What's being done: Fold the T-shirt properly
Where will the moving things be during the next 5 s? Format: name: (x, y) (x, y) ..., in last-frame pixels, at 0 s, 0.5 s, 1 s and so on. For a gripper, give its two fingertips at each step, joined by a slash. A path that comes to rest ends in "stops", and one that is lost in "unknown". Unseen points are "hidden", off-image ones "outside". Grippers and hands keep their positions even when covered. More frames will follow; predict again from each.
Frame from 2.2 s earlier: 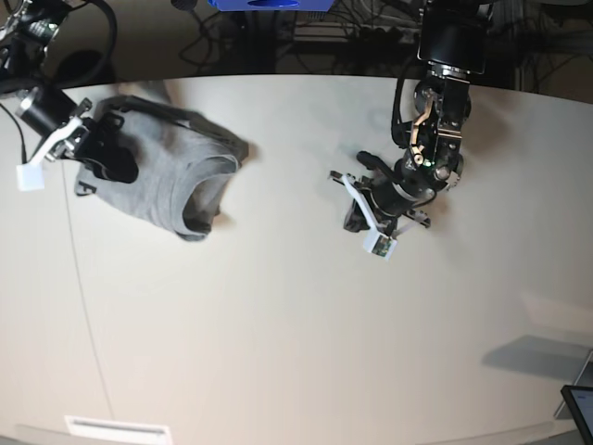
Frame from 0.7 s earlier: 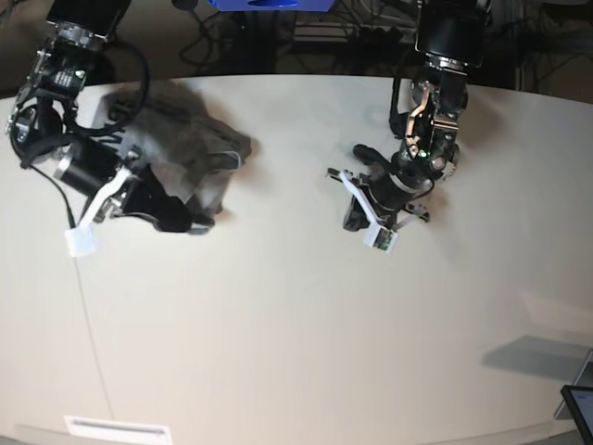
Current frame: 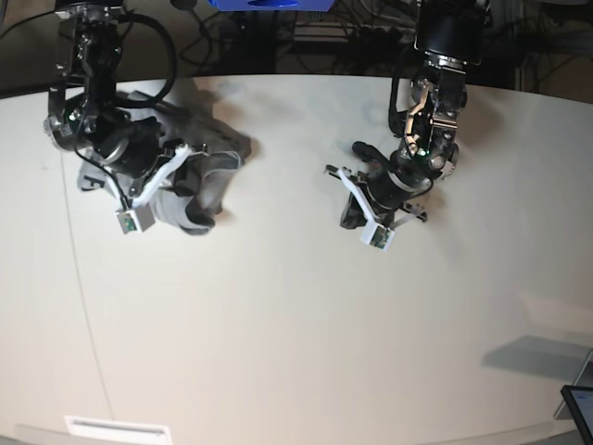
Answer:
gray T-shirt with black lettering: (163, 160) (164, 159) (167, 158) (168, 158) (167, 159) (163, 166) (171, 178) (183, 186) (194, 187) stops
robot's left gripper: (343, 217)/(343, 217) (344, 217)/(344, 216) (343, 213)/(343, 213) (298, 153)/(298, 153) (259, 126)/(258, 125) (219, 151)/(219, 151) (227, 194)/(227, 194) (241, 233)/(241, 233) (239, 252)/(239, 252) (239, 259)/(239, 259) (288, 276)/(288, 276)
robot's right gripper: (193, 188)/(193, 188) (225, 170)/(224, 170) (205, 197)/(205, 197) (120, 222)/(120, 222) (87, 220)/(86, 220) (81, 203)/(81, 203) (109, 198)/(109, 198) (142, 202)/(141, 202) (151, 200)/(150, 200) (151, 205)/(151, 206) (87, 234)/(87, 234)

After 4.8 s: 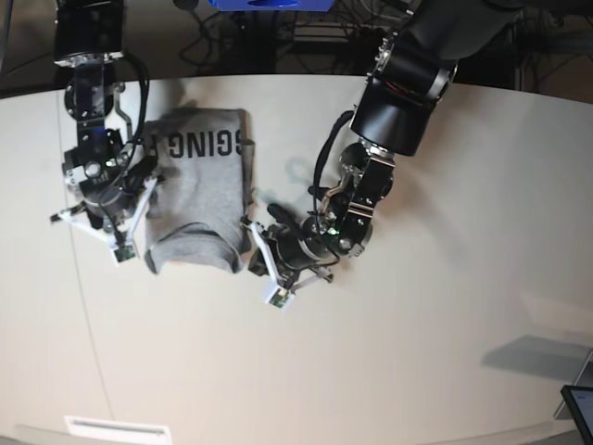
gray T-shirt with black lettering: (196, 187) (196, 187) (196, 187) (196, 190) (195, 195) (195, 197) (195, 197) (195, 197) (189, 203) stops
robot's left gripper: (257, 262)/(257, 262) (301, 250)/(301, 250) (251, 222)/(251, 222) (228, 205)/(228, 205) (226, 227)/(226, 227) (266, 216)/(266, 216) (263, 163)/(262, 163) (250, 166)/(250, 166) (234, 189)/(233, 189) (263, 199)/(263, 199) (270, 225)/(270, 225)
robot's right gripper: (108, 221)/(107, 221) (95, 231)/(95, 231) (123, 200)/(122, 200) (134, 175)/(133, 176) (133, 178)/(132, 178) (105, 164)/(105, 165) (117, 155)/(116, 155) (135, 153)/(135, 153) (134, 177)/(134, 177) (95, 189)/(95, 189) (87, 206)/(87, 206)

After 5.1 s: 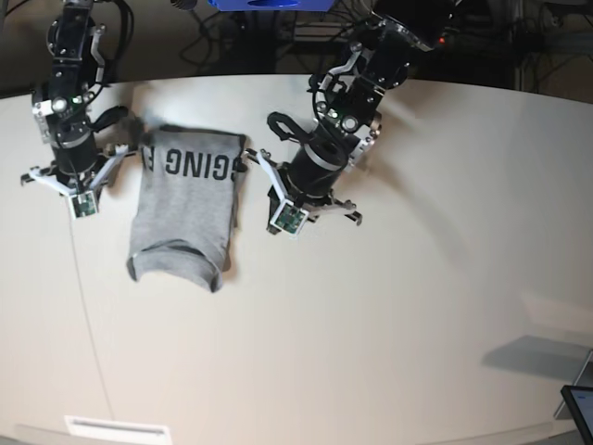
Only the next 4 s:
robot's left gripper: (276, 221)/(276, 221) (255, 170)/(254, 170) (257, 106)/(256, 106) (305, 82)/(305, 82) outside outside outside outside (353, 21)/(353, 21)
robot's right gripper: (90, 204)/(90, 204) (101, 170)/(100, 170) (61, 73)/(61, 73) (88, 2)/(88, 2) outside outside outside outside (155, 16)/(155, 16)

